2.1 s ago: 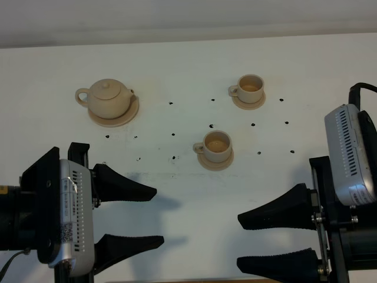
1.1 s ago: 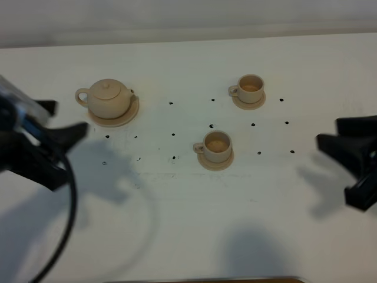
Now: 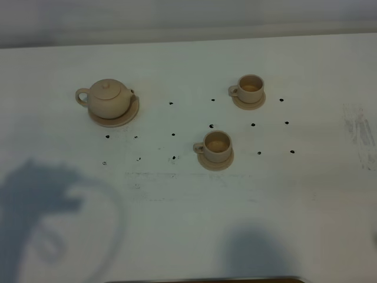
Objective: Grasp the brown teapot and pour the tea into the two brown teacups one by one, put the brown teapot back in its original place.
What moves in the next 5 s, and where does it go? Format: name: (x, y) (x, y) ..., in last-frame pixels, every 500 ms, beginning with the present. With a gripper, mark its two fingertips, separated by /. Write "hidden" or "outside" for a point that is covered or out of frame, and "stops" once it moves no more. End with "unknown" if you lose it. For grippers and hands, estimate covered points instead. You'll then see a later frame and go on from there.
left gripper: outside outside outside (10, 96)/(38, 104) (24, 77)/(47, 87) (26, 75)/(46, 86) (28, 72)/(46, 86) (31, 70)/(46, 86) (46, 75)/(55, 88) (54, 65)/(63, 79) (64, 63)/(71, 78)

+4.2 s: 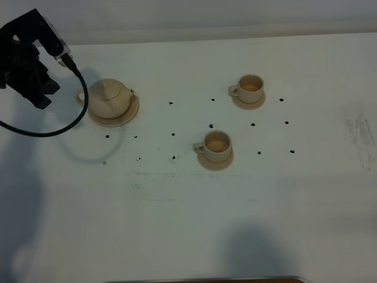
left gripper: (48, 75)/(59, 87) (58, 59)/(66, 74) (68, 67)/(75, 82) (68, 69)/(75, 84) (72, 71)/(77, 86) (75, 75)/(81, 89) (79, 80)/(84, 92) (81, 83)/(87, 94) (83, 85)/(87, 97) (83, 90)/(88, 101) (82, 96)/(87, 105)

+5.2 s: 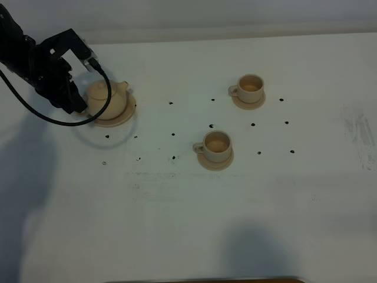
left gripper: (81, 99)/(86, 108) (80, 98)/(86, 106) (69, 94)/(75, 103) (74, 99)/(79, 108) (78, 102)/(83, 111) (82, 106)/(87, 114) (87, 112)/(90, 120) (84, 114)/(88, 122) (68, 104)/(73, 111) (70, 107)/(75, 114) (76, 112)/(81, 119)

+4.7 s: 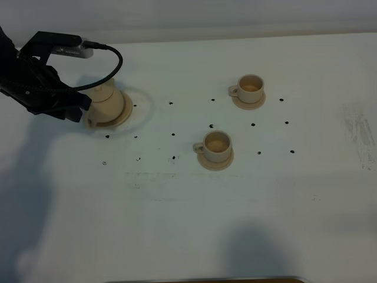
brown teapot: (103, 104) (103, 104) (103, 104) (103, 104) (103, 104) (103, 104) (103, 104) (103, 103) (104, 100) (110, 86) (135, 67)
left gripper: (75, 111)/(80, 119) (77, 112)/(82, 119) (78, 112)/(84, 120) (83, 115)/(89, 122) (86, 114)/(92, 120) (89, 114)/(96, 119) (90, 116)/(97, 121) (87, 117)/(92, 121) (85, 113)/(90, 116) (91, 99)/(95, 103) (114, 79)/(118, 83)

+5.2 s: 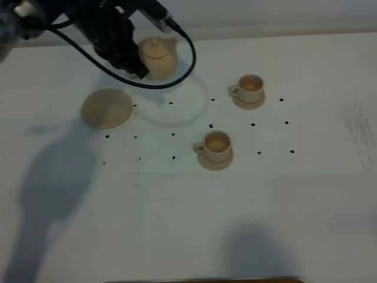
brown teapot: (156, 59) (187, 65) (207, 67) (212, 61) (215, 60) (217, 60) (219, 61) (222, 62) (225, 59) stops
left gripper: (130, 70)/(134, 73) (163, 69)/(167, 72) (185, 66)/(188, 69) (188, 59)/(191, 62) (191, 55)/(193, 58) (192, 53)/(194, 56) (194, 52)/(196, 55) (198, 50)/(199, 54) (202, 47)/(203, 50) (203, 45)/(204, 49) (205, 44)/(206, 47)

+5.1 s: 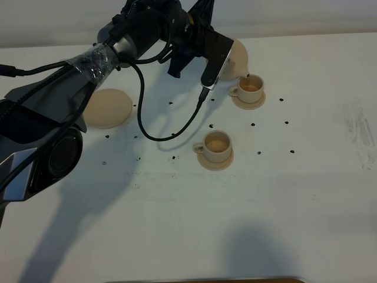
brown teapot: (227, 60) (226, 58) (228, 54) (231, 53) (230, 54) (230, 52) (230, 51) (233, 50) stops
left gripper: (206, 44)/(207, 47) (206, 40)/(207, 43) (208, 36)/(209, 40) (211, 35)/(212, 38) (210, 35)/(211, 38) (211, 32)/(213, 36) (213, 31)/(214, 35) (216, 30)/(217, 33) stops

